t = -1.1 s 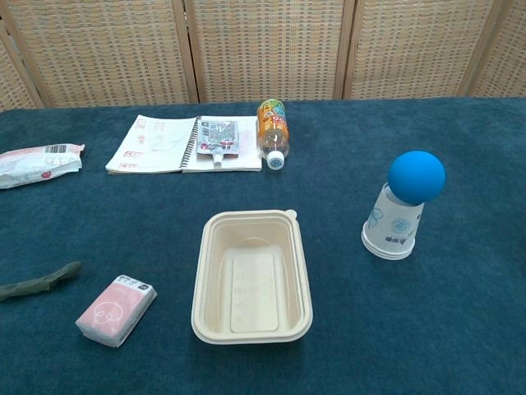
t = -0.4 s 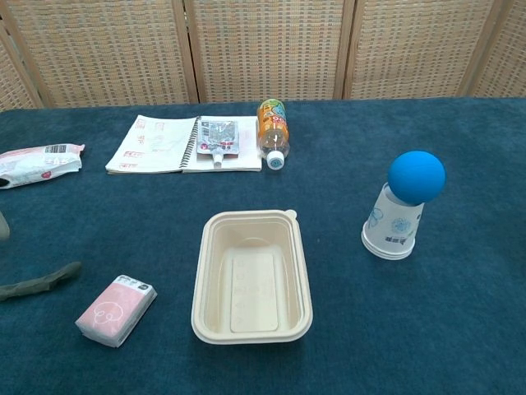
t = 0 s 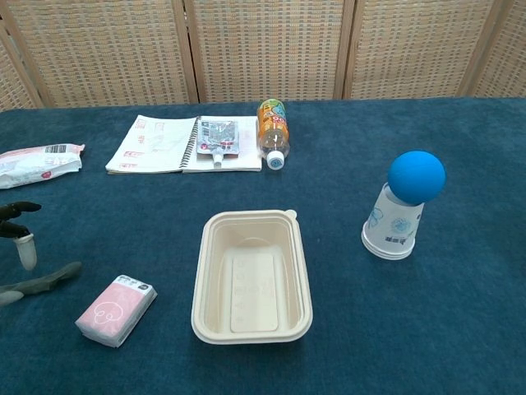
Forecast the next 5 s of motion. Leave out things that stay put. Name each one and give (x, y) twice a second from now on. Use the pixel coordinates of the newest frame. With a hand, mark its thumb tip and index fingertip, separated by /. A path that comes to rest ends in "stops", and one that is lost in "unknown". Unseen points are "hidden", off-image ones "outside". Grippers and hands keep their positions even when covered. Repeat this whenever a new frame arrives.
dark green clay strip: (38, 284) (38, 284) (38, 284) (39, 282) (35, 278) (37, 263) (80, 206) (160, 128) (235, 89) (289, 79) (295, 85)
left robot hand: (21, 295)/(30, 267) (20, 298)/(25, 274) (21, 300)/(25, 277) (23, 296)/(25, 278) (20, 291)/(21, 277) (24, 275)/(24, 263) (67, 220)/(67, 209) (150, 150)/(149, 138) (226, 115)/(223, 103) (278, 106)/(274, 95) (283, 112)/(278, 101)
right robot hand: outside outside outside outside outside outside outside (464, 1)/(440, 0) (431, 29)/(401, 0) (377, 68)/(341, 6) (338, 77)/(305, 36)

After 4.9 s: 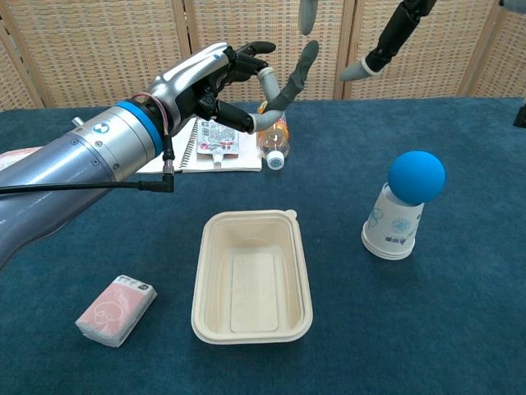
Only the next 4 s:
dark green clay strip: (293, 85) (302, 84) (306, 84) (307, 81) (308, 75) (307, 64) (356, 59) (455, 63) (489, 59)
left robot hand: (281, 112)/(276, 101) (289, 113)/(284, 101) (293, 111)/(287, 100) (293, 108)/(286, 98) (288, 103)/(281, 93) (264, 89)/(257, 81) (189, 70)/(177, 68) (93, 57)/(72, 59) (49, 52)/(25, 53)
right robot hand: (341, 77)/(306, 32) (325, 77)/(300, 49) (323, 71)/(309, 55) (320, 64)/(312, 59) (325, 57)/(317, 55) (346, 45)/(338, 45) (396, 31)/(388, 33) (462, 16)/(453, 26) (495, 4)/(484, 22)

